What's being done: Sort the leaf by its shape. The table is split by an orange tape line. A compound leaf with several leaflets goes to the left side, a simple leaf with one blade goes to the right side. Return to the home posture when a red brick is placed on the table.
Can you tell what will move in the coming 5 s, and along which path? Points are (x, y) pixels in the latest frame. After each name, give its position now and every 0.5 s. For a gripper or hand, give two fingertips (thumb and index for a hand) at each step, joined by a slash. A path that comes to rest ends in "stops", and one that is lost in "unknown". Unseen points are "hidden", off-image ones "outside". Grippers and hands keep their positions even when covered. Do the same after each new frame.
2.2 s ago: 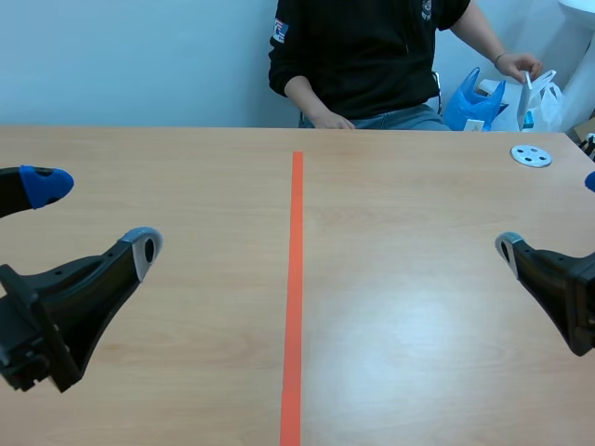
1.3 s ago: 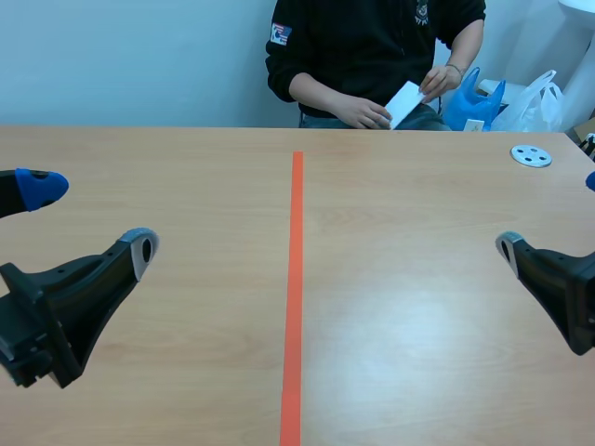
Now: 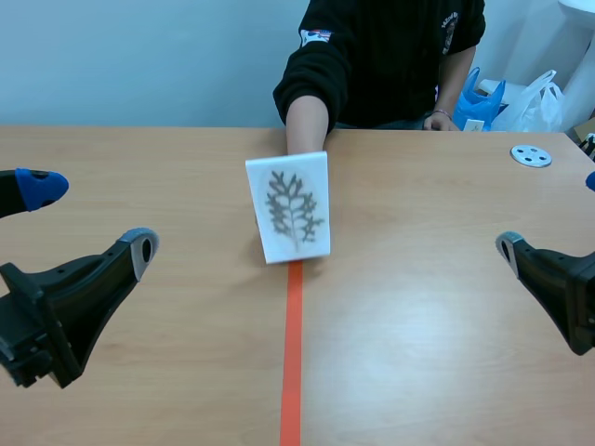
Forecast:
large card with gray lobed leaf: (289, 208) (291, 226) (292, 244) (293, 255) (293, 255) (293, 255) (293, 255) (290, 255) (301, 247) (329, 231) (429, 208)
small card with green oval leaflets: hidden hidden hidden hidden hidden hidden hidden (491, 113) (513, 100) (531, 90) (513, 104)
hand on the left: (296, 216)/(275, 226) (312, 178)/(300, 188) (329, 140)/(325, 149) (344, 118)/(344, 127) (356, 121)/(353, 128) (356, 120)/(353, 128) (357, 121)/(353, 128) (356, 120)/(353, 128) (349, 119)/(347, 127) (342, 118)/(340, 126) (343, 118)/(341, 126)
hand on the right: (428, 129)/(437, 133) (432, 122)/(439, 129) (436, 116)/(441, 124) (444, 112)/(450, 121) (457, 114)/(469, 121) outside (457, 128)/(465, 130) (484, 107)/(491, 106) (511, 86)/(519, 84) (528, 74)/(536, 72) (512, 90)/(519, 88)
robot's right gripper: (508, 237)/(592, 182) (508, 237)/(592, 182) (504, 247)/(585, 190) (493, 251)/(547, 197) (409, 247)/(449, 201) (327, 259)/(359, 217) (283, 280)/(309, 241) (275, 269)/(290, 250) (291, 260)/(294, 257) (317, 236)/(320, 233) (417, 214)/(421, 212)

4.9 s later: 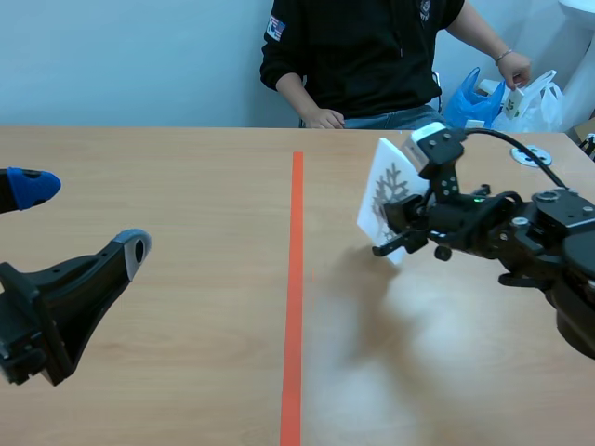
large card with gray lobed leaf: (393, 202) (573, 235) (591, 270) (590, 277) stops
small card with green oval leaflets: (515, 102) (504, 111) (502, 114) (489, 105) (467, 88) (444, 77) (417, 85) (363, 93) (337, 164) (311, 236) (295, 279)
hand on the left: (343, 118)/(341, 126) (343, 118)/(341, 126) (343, 118)/(341, 126) (358, 112)/(356, 121) (382, 103)/(380, 112) (404, 94)/(401, 105) (414, 93)/(414, 102) (351, 104)/(353, 121) (349, 109)/(349, 123) (346, 114)/(345, 125) (344, 117)/(343, 126)
hand on the right: (513, 88)/(521, 86) (505, 98)/(512, 95) (503, 99)/(511, 97) (494, 90)/(503, 89) (479, 74)/(488, 74) (460, 63)/(469, 64) (425, 70)/(431, 75) (439, 131)/(448, 135) (432, 130)/(443, 134) (425, 129)/(438, 133) (428, 128)/(441, 132)
robot's right gripper: (383, 208)/(387, 206) (561, 239)/(566, 238) (592, 265)/outside (571, 265)/outside outside outside outside (559, 159)/outside (573, 150)/outside (572, 150)/outside (568, 174)/outside

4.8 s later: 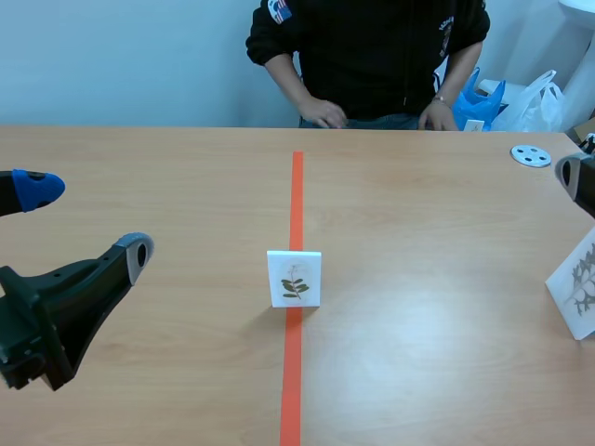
small card with green oval leaflets: (295, 279) (295, 279) (295, 279) (295, 279) (295, 279) (295, 279) (296, 275) (299, 270) (324, 253) (435, 208) (510, 240)
hand on the right: (421, 128)/(435, 133) (437, 127)/(450, 131) (454, 126)/(465, 128) (466, 125)/(477, 127) (465, 127)/(475, 129) stops
robot's right gripper: (569, 161)/outside (519, 208)/(585, 169) (423, 264)/(470, 218) (355, 271)/(387, 225) (291, 303)/(322, 255) (281, 291)/(303, 259) (287, 284)/(300, 266) (292, 273)/(295, 269) (321, 232)/(325, 229) (446, 209)/(452, 208) (523, 230)/(529, 231)

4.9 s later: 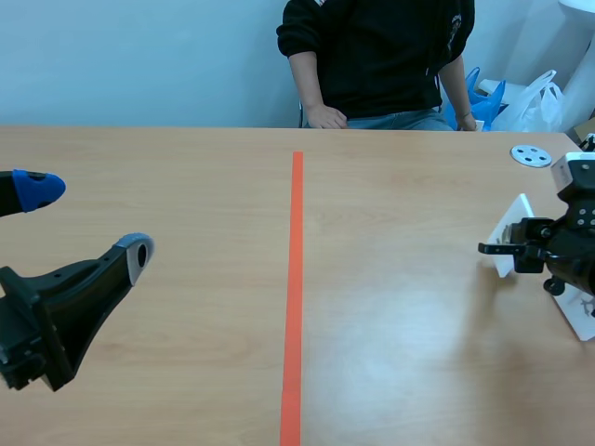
small card with green oval leaflets: (510, 235) (510, 257) stops
card with fern leaf: hidden hidden hidden hidden hidden hidden (441, 115) (391, 126) (348, 158) (289, 281) (297, 280)
hand on the left: (346, 119)/(343, 127) (346, 119)/(343, 127) (346, 119)/(343, 127) (346, 119)/(343, 127) (378, 109)/(377, 118) (411, 98)/(411, 109) (408, 103)/(410, 114) (373, 119)/(373, 127) (337, 156)/(329, 168) (290, 265)/(271, 289) (296, 265)/(277, 295)
hand on the right: (461, 128)/(471, 132) (461, 128)/(471, 132) (462, 128)/(472, 132) (462, 128)/(472, 132) (466, 114)/(476, 118) (471, 99)/(480, 105) (445, 99)/(454, 108) (402, 107)/(406, 122) (417, 112)/(420, 125) (444, 134)/(453, 138) outside
robot's left gripper: (62, 192)/(141, 237) (64, 193)/(142, 238) (64, 193)/(142, 238) (64, 193)/(142, 238) (64, 193)/(142, 238) (64, 193)/(142, 240) (61, 191)/(140, 238) (3, 169)/(100, 200) outside/(96, 195) stops
robot's right gripper: (517, 229)/(523, 229) (512, 234)/(539, 236) (504, 232)/(546, 236) (544, 124)/outside outside (578, 158)/outside (571, 146)/outside (571, 146)/outside (571, 146)/outside (571, 146)/outside (569, 165)/outside

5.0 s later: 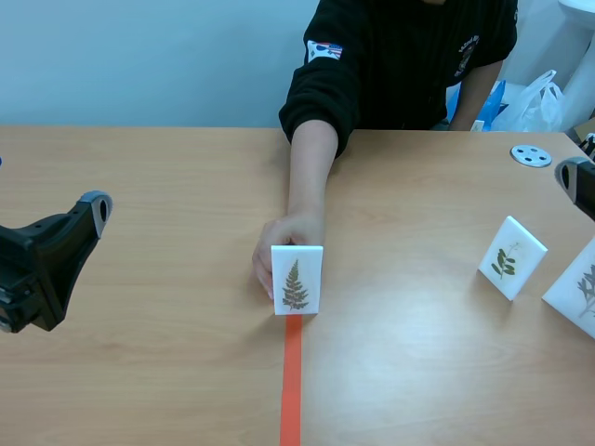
card with fern leaf: (297, 280) (297, 280) (297, 280) (297, 280) (297, 280) (297, 280) (297, 280) (297, 279) (312, 273) (386, 250) (460, 227)
hand on the left: (296, 265)/(277, 295) (331, 116)/(317, 121) (333, 119)/(325, 125) (335, 122)/(331, 129) stops
hand on the right: outside outside outside (430, 127)/(437, 133) (430, 127)/(439, 132) (430, 127)/(440, 132) (430, 127)/(440, 132) (430, 127)/(440, 132) (433, 127)/(443, 132) (449, 126)/(458, 130) (466, 125)/(473, 128)
robot's right gripper: (569, 165)/outside (558, 170)/outside (464, 208)/(506, 175) (371, 249)/(407, 197) (289, 281)/(324, 234) (268, 291)/(295, 259) (273, 286)/(296, 260) (288, 283)/(297, 273) (291, 278)/(294, 274) (362, 202)/(366, 200) (457, 225)/(462, 224)

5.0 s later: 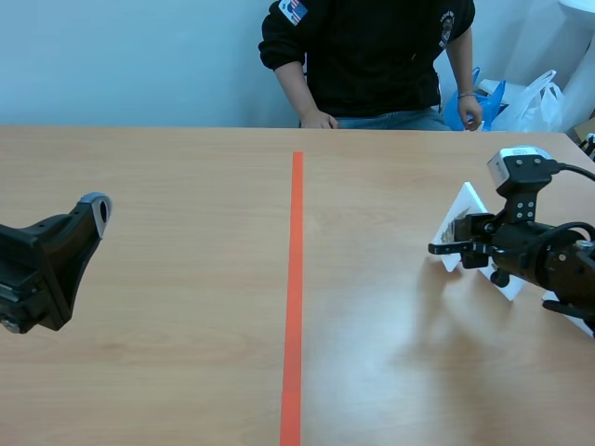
small card with green oval leaflets: (512, 258) (514, 257) (517, 258) (522, 260) stops
card with fern leaf: (460, 227) (474, 229) (476, 225) stops
card with ginkgo leaf: hidden hidden (507, 115) (503, 117) (504, 122) (512, 128) (519, 133) (432, 84) (408, 68) (291, 225) (292, 257)
hand on the left: (337, 122)/(332, 129) (346, 122)/(341, 130) (345, 123)/(340, 130) (336, 122)/(332, 130) (333, 122)/(329, 129) (334, 122)/(330, 130) (336, 122)/(332, 130) (408, 74)/(407, 85) (393, 78)/(390, 90) (293, 221)/(265, 240) (325, 178)/(286, 197)
hand on the right: (466, 125)/(473, 128) (467, 130)/(475, 134) (488, 116)/(497, 116) (498, 105)/(506, 106) (500, 111)/(508, 113) (508, 120)/(516, 121) (515, 128)/(523, 128) (438, 65)/(443, 79) (417, 54)/(414, 61) (416, 128)/(429, 133) (427, 130)/(436, 135)
robot's right gripper: (457, 225)/(462, 224) (485, 218)/(490, 218) (476, 217)/(502, 216) (473, 213)/(510, 212) (592, 113)/outside outside outside outside outside outside outside

